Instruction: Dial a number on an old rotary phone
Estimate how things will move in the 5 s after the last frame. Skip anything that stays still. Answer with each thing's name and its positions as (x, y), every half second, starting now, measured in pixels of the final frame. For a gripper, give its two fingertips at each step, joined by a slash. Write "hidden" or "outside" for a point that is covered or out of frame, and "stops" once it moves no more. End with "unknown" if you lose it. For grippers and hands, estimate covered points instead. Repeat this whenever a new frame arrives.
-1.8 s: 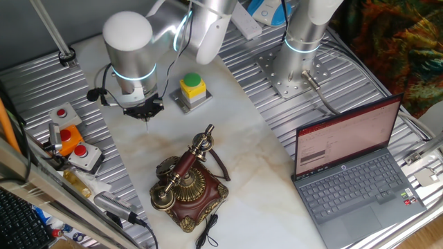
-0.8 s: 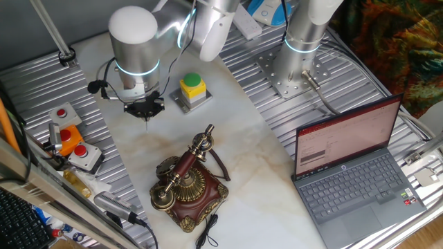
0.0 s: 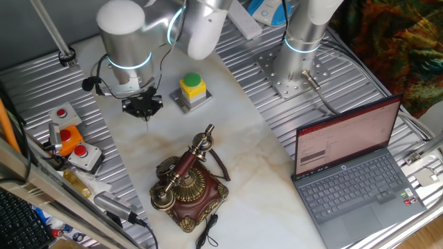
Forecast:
thin metal pin: (147, 126) (148, 126) (148, 126) (150, 127) (153, 130) (161, 138) (168, 142) (173, 143) (178, 144) (180, 145) (182, 145)
gripper: (146, 119)/(146, 119) (146, 119)/(146, 119) (147, 120)/(146, 120) (147, 120)/(147, 120) (153, 126)/(153, 126) (160, 132)/(159, 133) (167, 137)/(167, 137) (174, 140)/(174, 140) (179, 139)/(179, 139) stops

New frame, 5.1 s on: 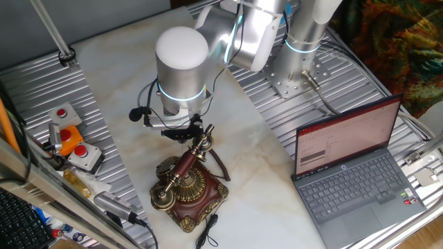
thin metal pin: (182, 145) (182, 145) (178, 144) (174, 142) stops
gripper: (182, 140)/(182, 140) (182, 140)/(181, 140) (179, 138)/(178, 138) (172, 136)/(172, 136) stops

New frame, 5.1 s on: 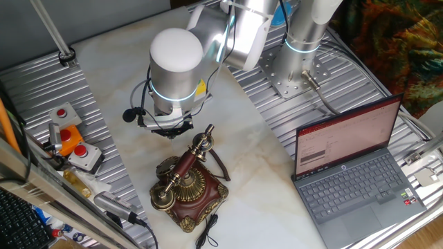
thin metal pin: (172, 142) (168, 143) (164, 144) (159, 145) (157, 146) stops
gripper: (171, 136)/(171, 136) (170, 137)/(170, 137) (161, 139)/(160, 139) (160, 140)/(160, 140) (156, 140)/(155, 141) stops

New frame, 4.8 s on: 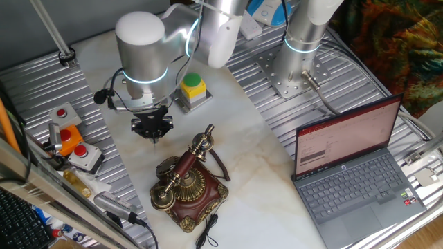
thin metal pin: (154, 147) (154, 147) (154, 147) (154, 147) (151, 152) (148, 156) (145, 160) (142, 165) (141, 169) (143, 171) (151, 168)
gripper: (155, 141)/(154, 141) (154, 142)/(154, 142) (154, 142)/(154, 142) (154, 141)/(154, 142) (154, 142)/(154, 142) (153, 145)/(152, 145) (146, 155)/(145, 155) (141, 160)/(141, 160) (138, 165)/(138, 165) (139, 169)/(139, 170) (147, 163)/(147, 163)

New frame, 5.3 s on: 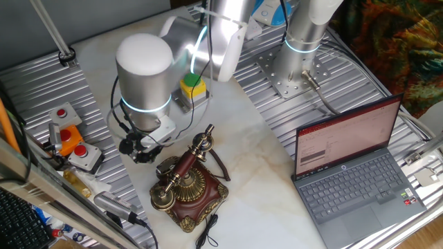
thin metal pin: (156, 165) (160, 162) (162, 160) (161, 160) (161, 160) (160, 160) (161, 160) (164, 159) (168, 159) stops
gripper: (151, 161)/(150, 161) (154, 157)/(153, 157) (155, 153)/(155, 153) (155, 153)/(155, 153) (156, 153)/(155, 153) (155, 153)/(155, 154) (155, 153)/(155, 154) (156, 153)/(156, 153) (159, 153)/(159, 153) (167, 152)/(166, 152) (167, 154)/(166, 155)

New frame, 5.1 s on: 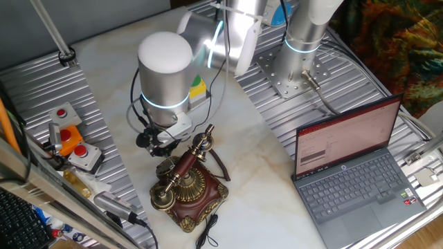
thin metal pin: (171, 160) (171, 160) (170, 159) (170, 159) (170, 159) (170, 161) (170, 163) (167, 165) (165, 165) (162, 168) (159, 171)
gripper: (167, 154)/(166, 154) (168, 153)/(167, 153) (168, 152)/(167, 152) (167, 150)/(166, 150) (165, 151)/(165, 151) (165, 152)/(165, 152) (165, 154)/(165, 154) (163, 156)/(163, 156) (159, 160)/(158, 160) (155, 162)/(155, 162) (153, 162)/(152, 162)

